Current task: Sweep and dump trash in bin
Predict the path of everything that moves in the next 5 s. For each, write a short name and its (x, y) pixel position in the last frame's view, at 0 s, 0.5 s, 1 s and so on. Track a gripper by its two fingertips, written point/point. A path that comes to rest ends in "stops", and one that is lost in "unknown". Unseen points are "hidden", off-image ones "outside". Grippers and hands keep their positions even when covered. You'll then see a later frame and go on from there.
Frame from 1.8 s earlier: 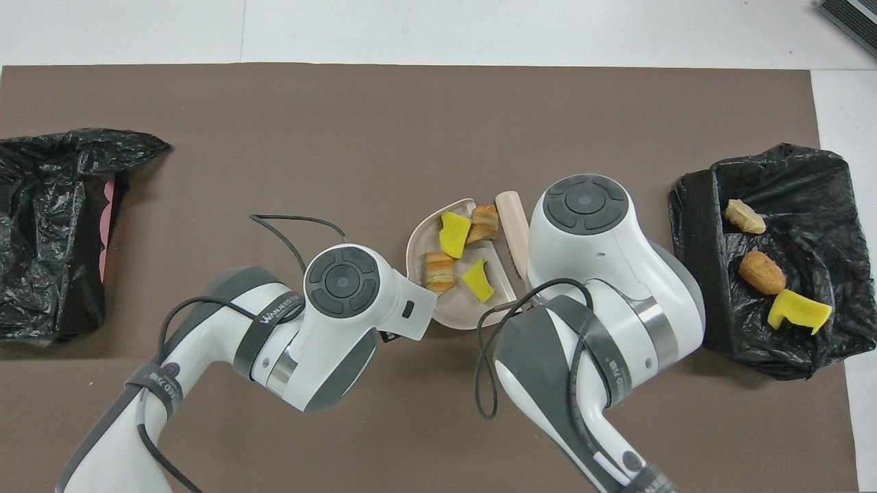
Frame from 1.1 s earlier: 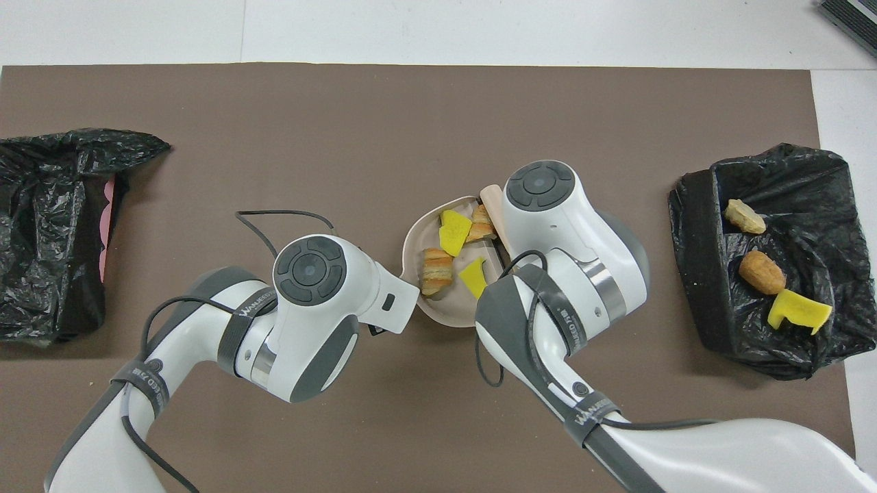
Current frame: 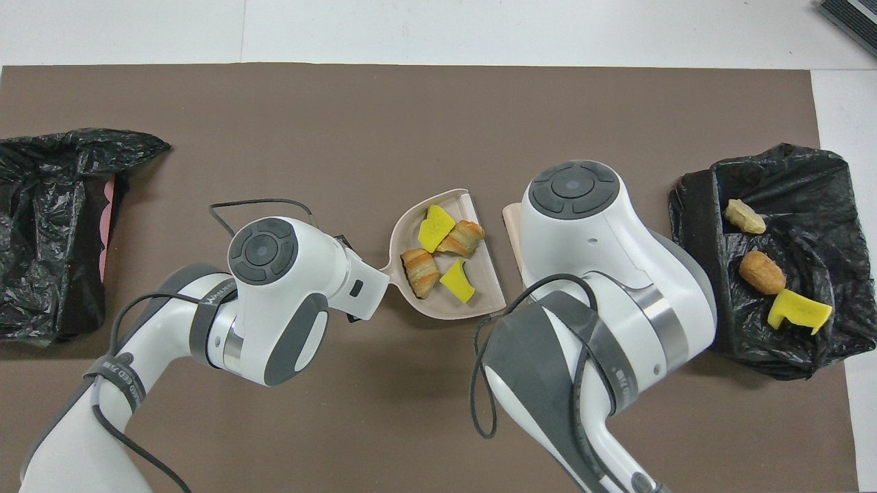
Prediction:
beige dustpan: (433, 260) (403, 240) (313, 210) (209, 206) (108, 225) (38, 248) (5, 248) (0, 240) hidden hidden hidden
beige hand brush: (528, 282) hidden (452, 379) (442, 411) (445, 420) (448, 425) stops
larger yellow sponge piece: (434, 227) (407, 205) (322, 173) (224, 168) (130, 184) (45, 205) hidden hidden (1, 206) (1, 211) (1, 214)
smaller yellow sponge piece: (458, 281) (425, 262) (332, 239) (227, 241) (125, 259) (38, 282) hidden hidden (2, 288) stops
striped croissant piece: (419, 271) (391, 249) (302, 222) (200, 220) (102, 234) (12, 253) hidden hidden (3, 247) (21, 249) (21, 249)
striped croissant piece: (462, 238) (433, 219) (350, 190) (252, 188) (157, 208) (74, 233) (11, 230) (8, 228) (47, 242) (53, 240) (53, 240)
robot's left gripper: (366, 288)/(361, 272) (329, 262)/(325, 245) (227, 229)/(225, 211) (116, 223)/(116, 203) (6, 236)/(8, 216) outside outside outside outside outside outside
robot's right gripper: (570, 350)/(553, 354) (539, 387)/(522, 387) (479, 450)/(461, 451) (451, 489)/(435, 489) (457, 488)/(441, 489) (460, 491)/(444, 492) (466, 492)/outside (470, 465)/(435, 465) (558, 337)/(502, 322) (686, 261)/(619, 250) (789, 251)/(703, 239)

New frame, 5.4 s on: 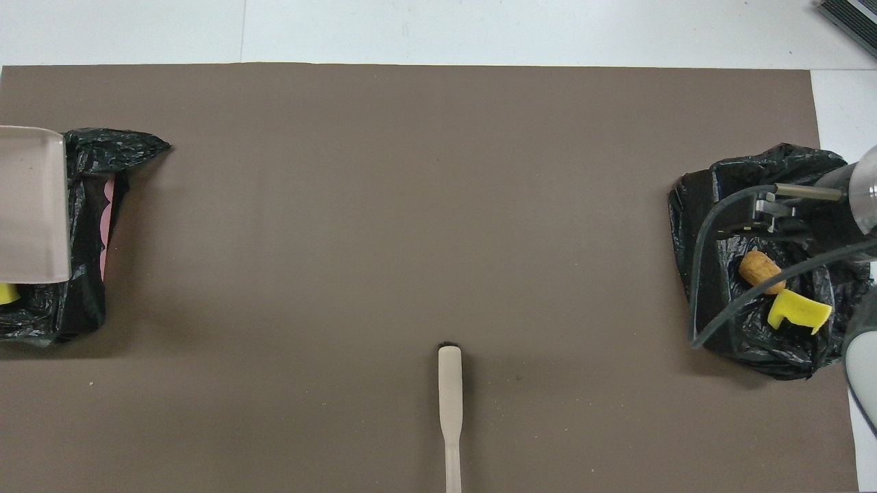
beige dustpan: (11, 205) (110, 211) (229, 214) (328, 219) (412, 223) (445, 223) stops
robot's left gripper: outside outside (152, 262)/(140, 244) (288, 285)/(271, 274) (407, 288)/(389, 284) (450, 280)/(432, 279) (441, 248)/(388, 250) (340, 203)/(287, 206) (229, 192)/(171, 194) (123, 202)/(57, 203) (79, 235)/(4, 237)
robot's right gripper: (811, 243)/(723, 229) (817, 238)/(729, 224) (838, 239)/(751, 220) (861, 246)/(775, 224) (843, 251)/(762, 228) (854, 257)/(772, 237) (860, 251)/(777, 237) (853, 251)/(771, 238) stops

